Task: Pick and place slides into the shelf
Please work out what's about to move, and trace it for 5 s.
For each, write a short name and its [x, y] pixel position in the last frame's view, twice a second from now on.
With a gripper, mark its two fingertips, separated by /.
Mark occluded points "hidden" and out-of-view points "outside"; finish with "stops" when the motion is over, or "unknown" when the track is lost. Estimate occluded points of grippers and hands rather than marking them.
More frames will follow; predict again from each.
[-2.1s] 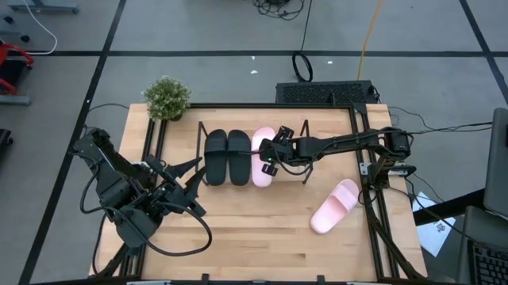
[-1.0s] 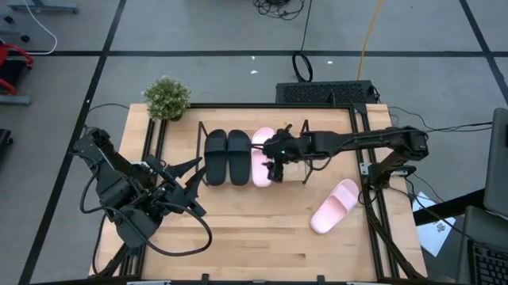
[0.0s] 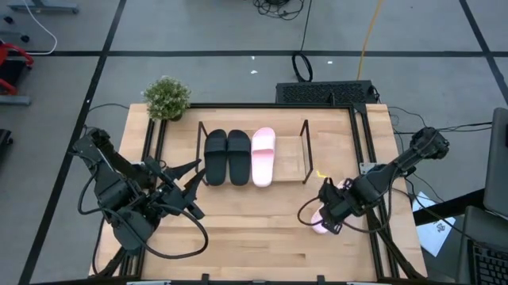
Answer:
pink slide sandal: [335, 206] [335, 206] [335, 207] [335, 207] [334, 212] [313, 180] [293, 153] [285, 146] [287, 139] [284, 137] [283, 143]
robot's right gripper: [331, 215]/[337, 206] [342, 215]/[348, 207] [348, 210]/[355, 202] [350, 205]/[351, 204] [343, 204]/[343, 204] [323, 169]/[323, 169] [292, 133]/[292, 133] [291, 131]/[291, 131] [299, 118]/[299, 118] [292, 127]/[292, 127] [291, 124]/[291, 124]

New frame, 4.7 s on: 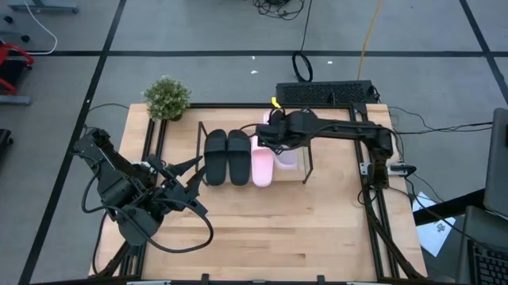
pink slide sandal: [280, 139] [285, 146] [287, 148] [288, 149] [289, 151] stops
robot's right gripper: [291, 126]/[291, 126] [294, 128]/[294, 128] [303, 138]/[303, 138] [300, 136]/[300, 136] [299, 139]/[299, 139] stops

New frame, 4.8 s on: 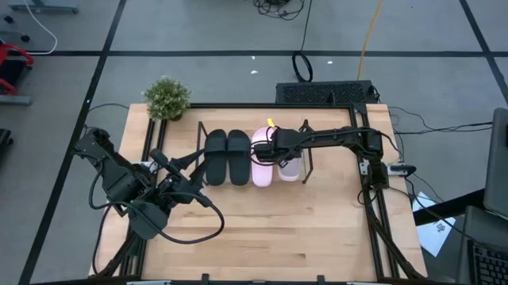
robot's left gripper: [204, 149]/[211, 156] [204, 149]/[211, 156] [204, 149]/[211, 156] [204, 149]/[211, 156] [204, 149]/[211, 156] [204, 149]/[211, 156] [204, 149]/[211, 156] [204, 149]/[211, 156] [163, 159]/[168, 169] [170, 187]/[170, 196] [192, 163]/[195, 170]
robot's right gripper: [298, 141]/[298, 141] [295, 144]/[296, 143] [296, 145]/[296, 145] [296, 146]/[297, 145] [294, 148]/[298, 143] [294, 151]/[298, 145] [294, 151]/[299, 146] [284, 148]/[289, 143] [306, 128]/[312, 123] [319, 154]/[322, 146] [316, 152]/[317, 144]

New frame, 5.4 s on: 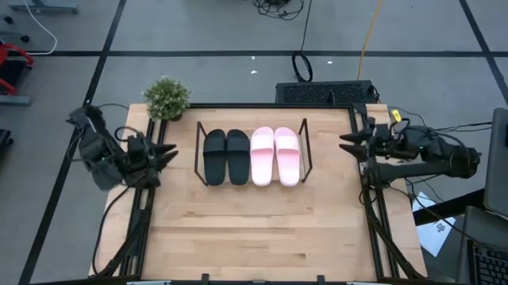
robot's left gripper: [177, 146]/[179, 152] [172, 161]/[170, 167] [172, 192]/[168, 198] [168, 206]/[162, 212] [170, 204]/[165, 210] [179, 193]/[175, 200] [190, 191]/[186, 197] [194, 190]/[191, 196] stops
robot's right gripper: [338, 145]/[339, 138] [346, 164]/[343, 157] [349, 184]/[343, 177] [335, 184]/[330, 178] [335, 181]/[330, 175] [334, 182]/[329, 176] [334, 184]/[329, 178] [332, 185]/[328, 178] [331, 189]/[326, 183] [326, 188]/[322, 182] [326, 189]/[322, 182]

